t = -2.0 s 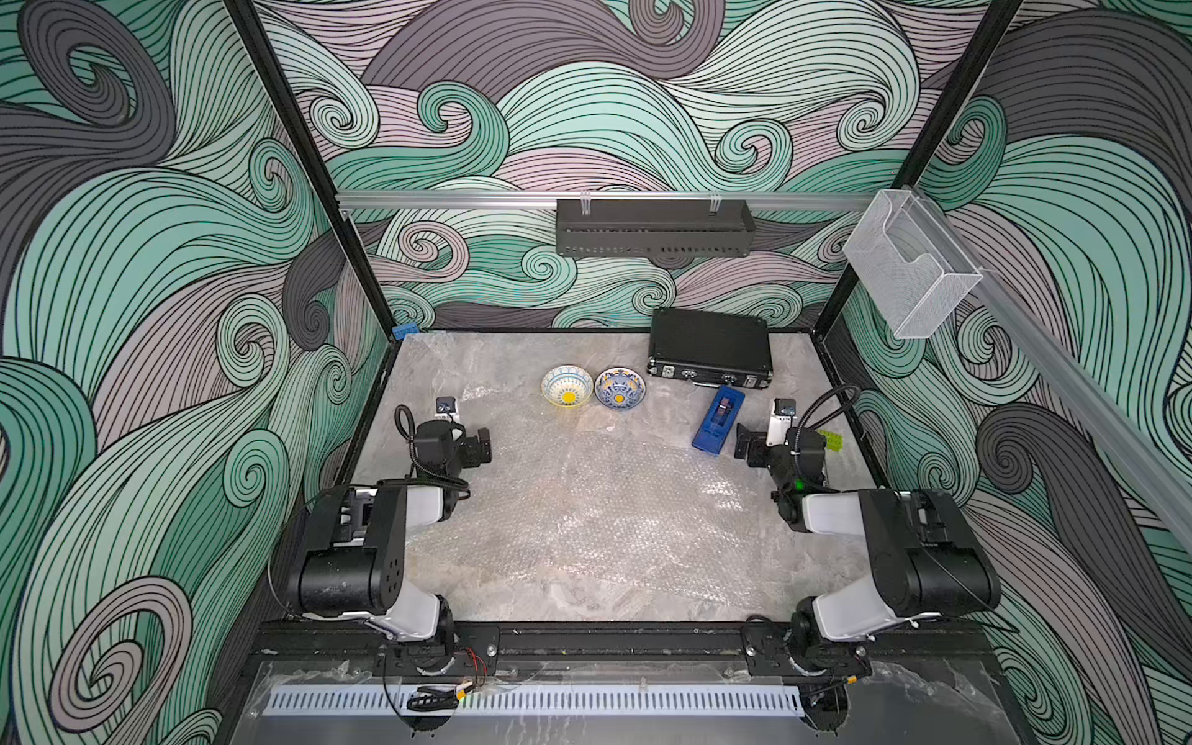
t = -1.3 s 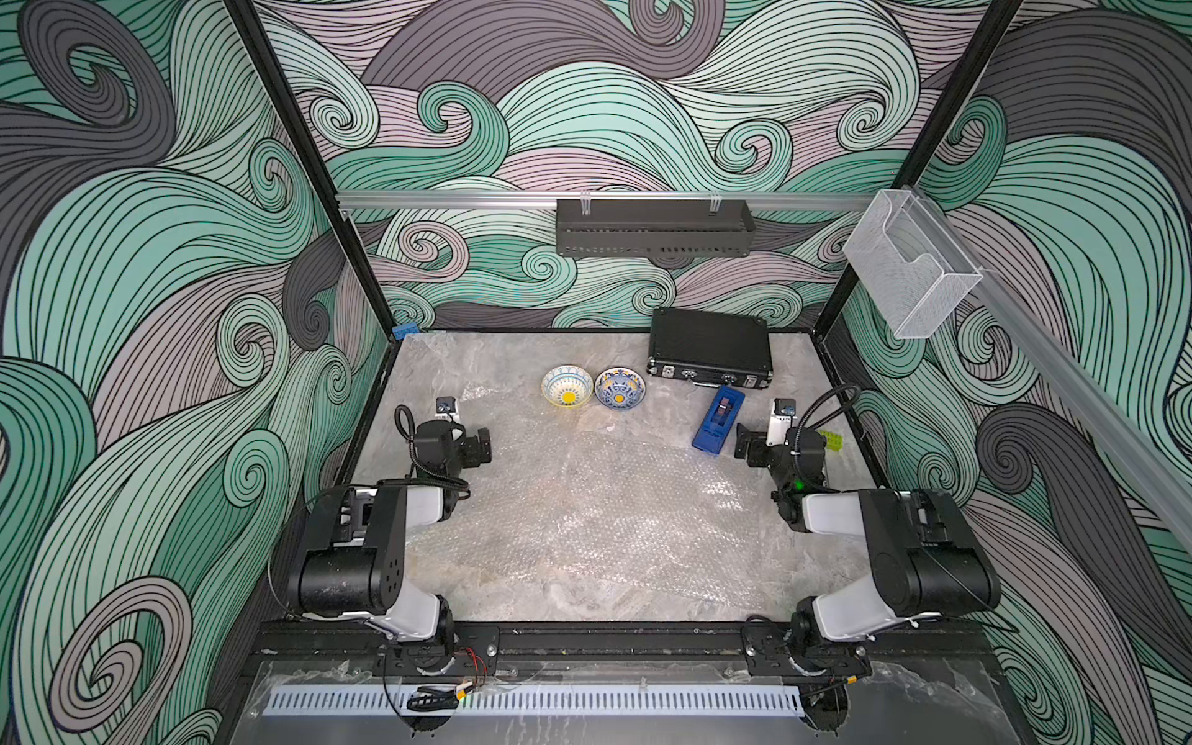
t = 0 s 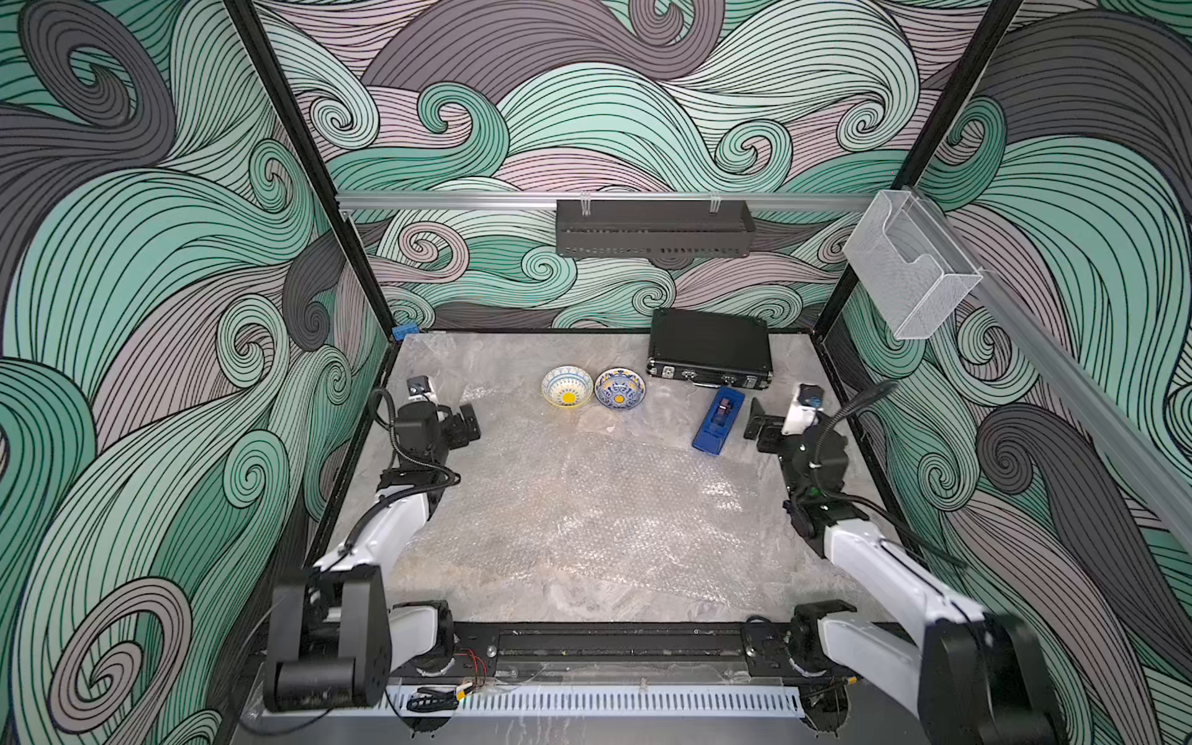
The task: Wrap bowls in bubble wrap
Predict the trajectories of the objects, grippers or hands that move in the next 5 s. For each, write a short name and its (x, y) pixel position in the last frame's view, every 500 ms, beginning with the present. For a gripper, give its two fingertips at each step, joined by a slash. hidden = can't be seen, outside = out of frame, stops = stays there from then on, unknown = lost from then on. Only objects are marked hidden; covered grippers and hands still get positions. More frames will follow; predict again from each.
blue patterned bowl: (620, 387) (620, 387) (620, 387) (620, 387) (617, 387) (633, 393) (656, 468) (658, 487) stops
robot's left gripper: (423, 418)/(468, 407) (456, 412)/(486, 389) (479, 457)/(508, 444) (474, 464)/(505, 450) (471, 465)/(503, 450) (469, 465)/(501, 451) (468, 465)/(500, 451) (468, 465)/(500, 451) (482, 463)/(509, 451) (567, 442)/(594, 437) (572, 448)/(597, 445)
robot's right gripper: (755, 401)/(804, 406) (701, 385)/(728, 389) (645, 390)/(664, 396) (635, 399)/(649, 403) (637, 394)/(641, 396) (657, 397)/(659, 397) (682, 476)/(684, 476) (681, 490)/(682, 490) (670, 486)/(694, 491) (690, 481)/(715, 484) (689, 481)/(713, 484)

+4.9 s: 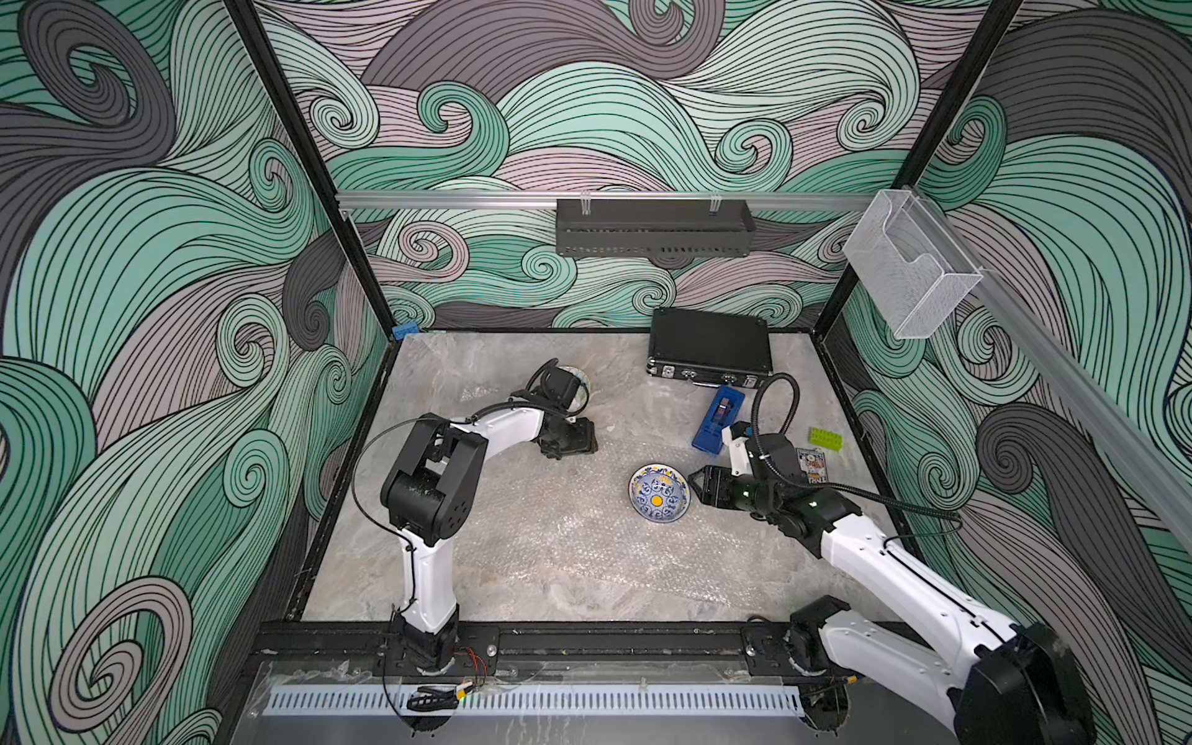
clear bubble wrap sheet: (629, 518) (629, 518) (629, 518) (633, 518) (642, 520) (654, 527) stops
robot's left gripper: (572, 451)/(597, 448) (575, 443)/(600, 441) (587, 450)/(606, 448) (606, 447)/(608, 447) (639, 464)/(640, 464) (666, 503)/(668, 503) (663, 507)/(665, 508) (650, 491)/(669, 502) (613, 479)/(645, 491) (613, 491)/(650, 505) (612, 492)/(649, 506)
robot's right gripper: (689, 479)/(714, 482) (688, 481)/(713, 484) (688, 481)/(712, 484) (687, 482)/(712, 485) (688, 481)/(713, 485) (683, 470)/(707, 473) (669, 474)/(678, 476) (665, 482)/(670, 484) (667, 486)/(670, 487) (675, 478)/(693, 482) (749, 461)/(775, 480)

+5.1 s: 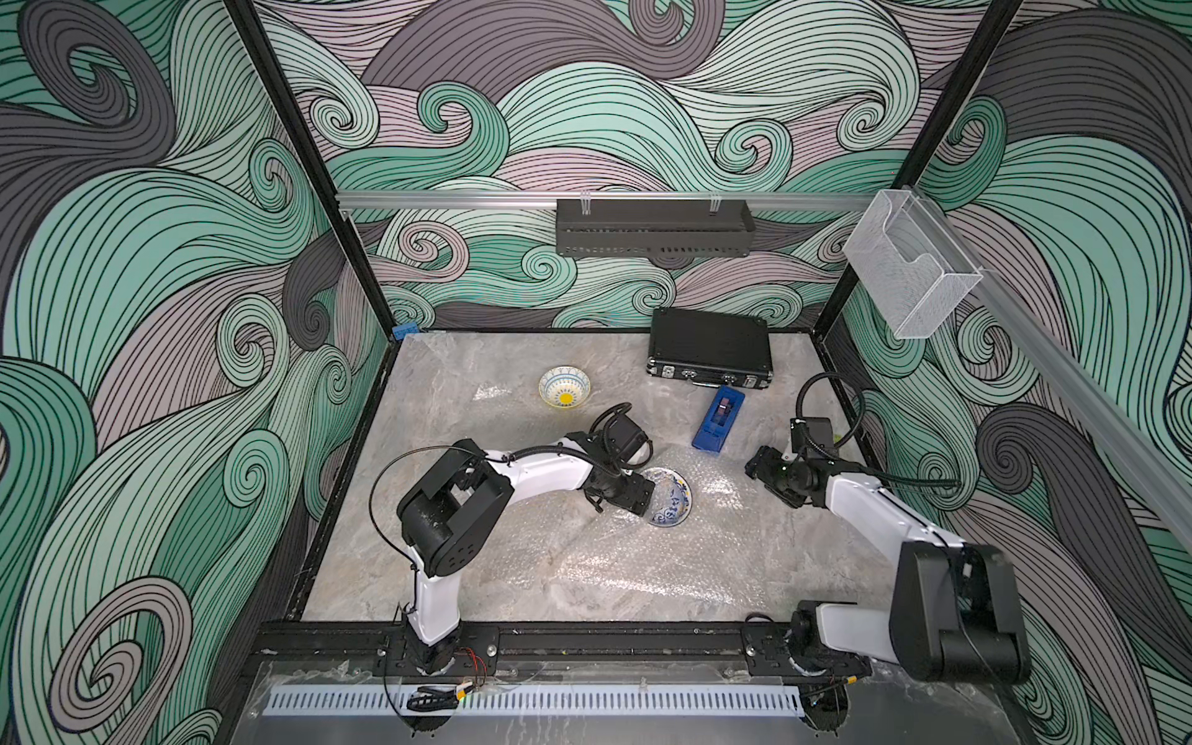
robot's left gripper: (613, 492)/(649, 506) (614, 493)/(649, 507) (614, 493)/(648, 507) (615, 493)/(648, 506) (615, 490)/(650, 503) (623, 472)/(661, 482) (620, 481)/(651, 488) stops
robot's right gripper: (747, 466)/(772, 484) (733, 470)/(744, 479) (717, 459)/(717, 459) (667, 496)/(667, 496) (661, 501)/(661, 501) (660, 503)/(660, 503) (654, 500)/(672, 500) (704, 537)/(736, 545) (715, 568)/(724, 571) (703, 517)/(704, 517) (666, 489)/(669, 490)

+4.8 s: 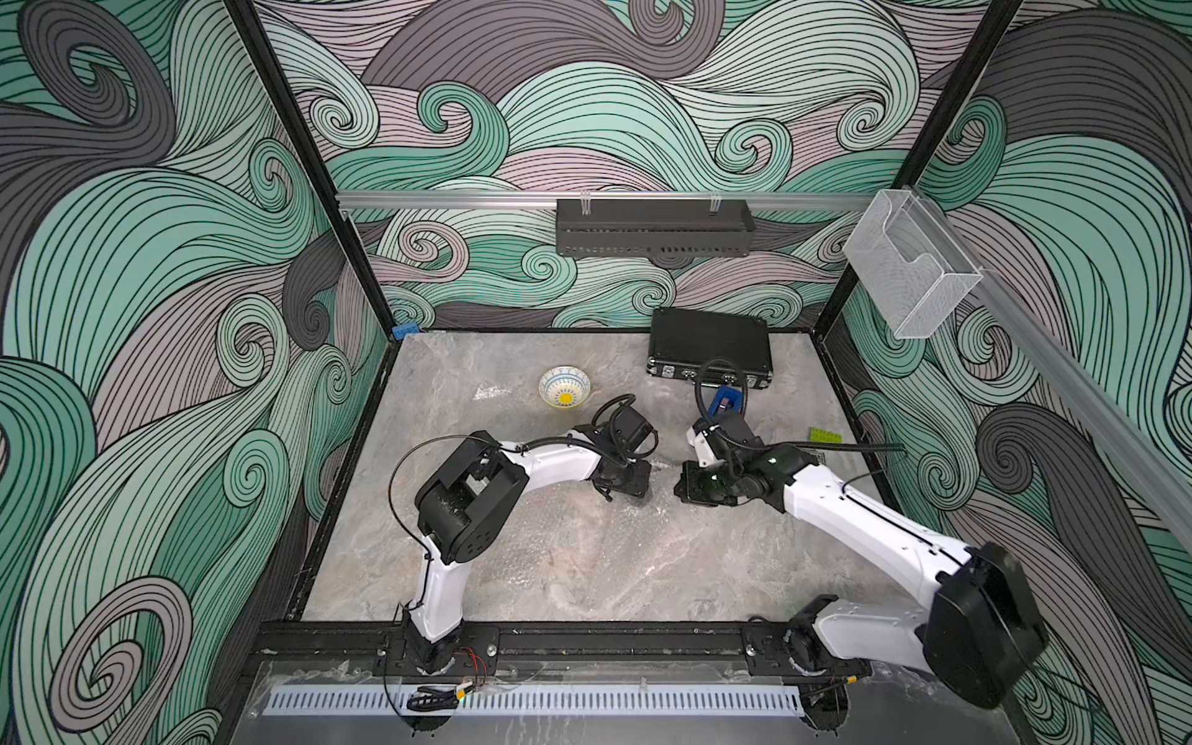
robot's left gripper: (624, 482)/(648, 489) (626, 486)/(648, 493) (617, 491)/(649, 502) (626, 500)/(654, 512) (631, 498)/(651, 507) (631, 498)/(651, 507) (625, 496)/(652, 507) (617, 458)/(652, 468) (617, 474)/(642, 479) stops
robot's right gripper: (676, 492)/(677, 492) (659, 494)/(668, 495) (650, 492)/(667, 494) (647, 490)/(665, 493) (663, 466)/(683, 473) (671, 487)/(673, 488) (652, 479)/(653, 480) (650, 482)/(653, 483) (652, 482)/(654, 483) (654, 491)/(672, 486) (629, 580)/(645, 554)

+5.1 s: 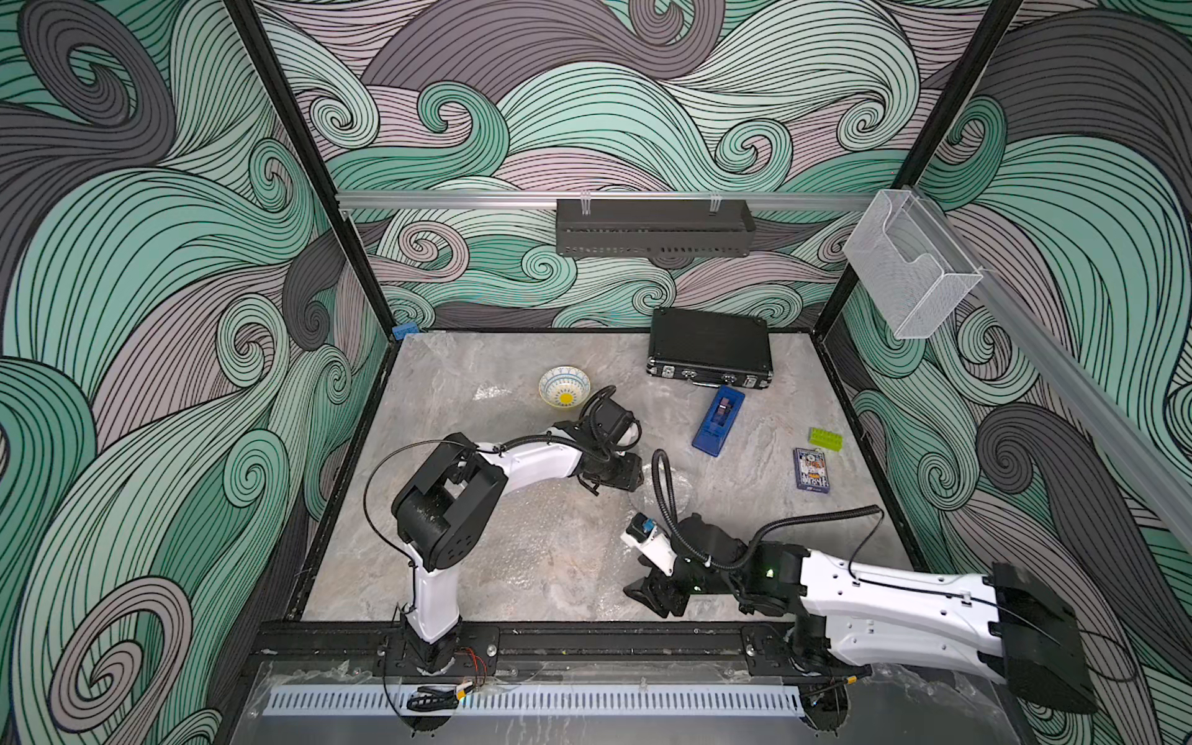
clear bubble wrap sheet: (644, 514) (644, 514) (644, 514) (644, 514) (649, 511) (653, 500) (655, 487) stops
robot's right gripper: (626, 591)/(640, 562) (623, 622)/(620, 583) (645, 608)/(635, 577) (631, 591)/(628, 581) (627, 565)/(627, 565) (651, 514)/(651, 514) (670, 485)/(670, 484) (658, 471)/(658, 471) (665, 487)/(665, 487) stops

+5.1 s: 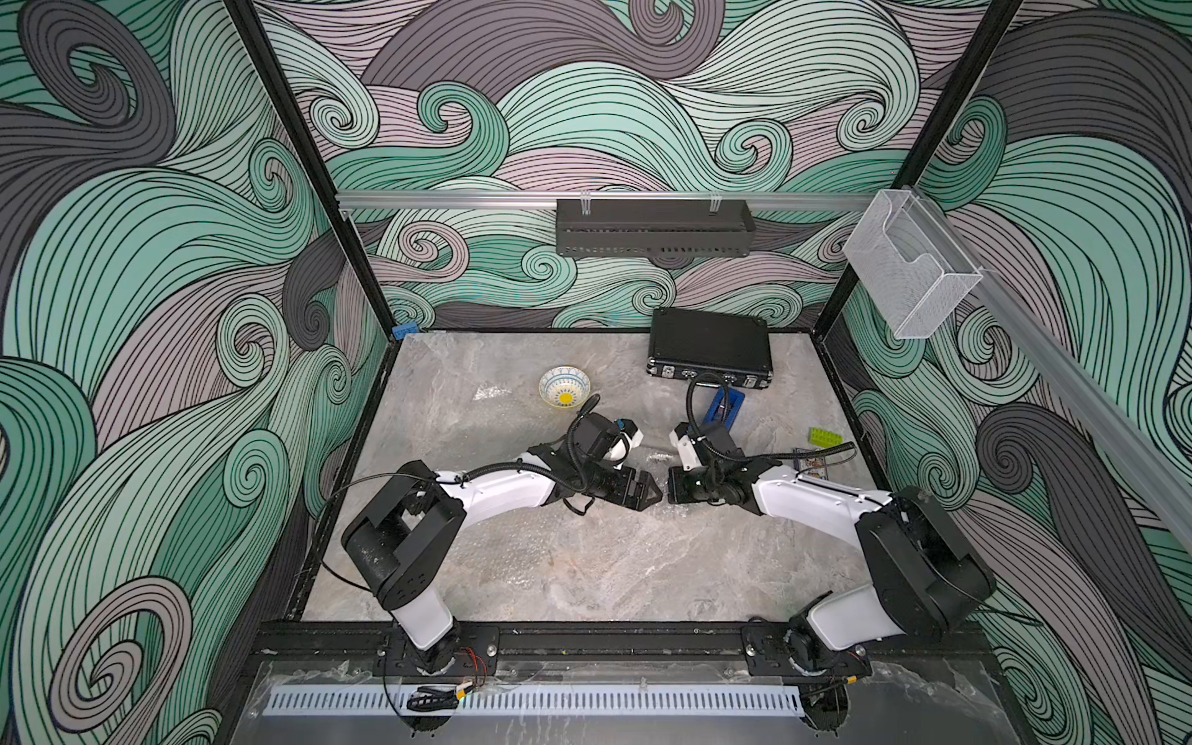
robot's left gripper: (628, 489)/(661, 498) (632, 485)/(662, 494) (626, 474)/(650, 478) (625, 477)/(647, 480) (626, 477)/(647, 480) (625, 476)/(648, 478) (633, 456)/(662, 459) (637, 461)/(658, 465) (649, 465)/(654, 465) (638, 470)/(640, 470) (627, 466)/(629, 467)
robot's right gripper: (665, 487)/(665, 487) (665, 487)/(665, 487) (666, 487)/(666, 487) (671, 486)/(680, 485) (670, 466)/(672, 466) (654, 477)/(654, 477) (654, 478)/(654, 478) (655, 478)/(655, 478) (655, 478)/(656, 478) (658, 472)/(665, 472) (676, 456)/(694, 457)

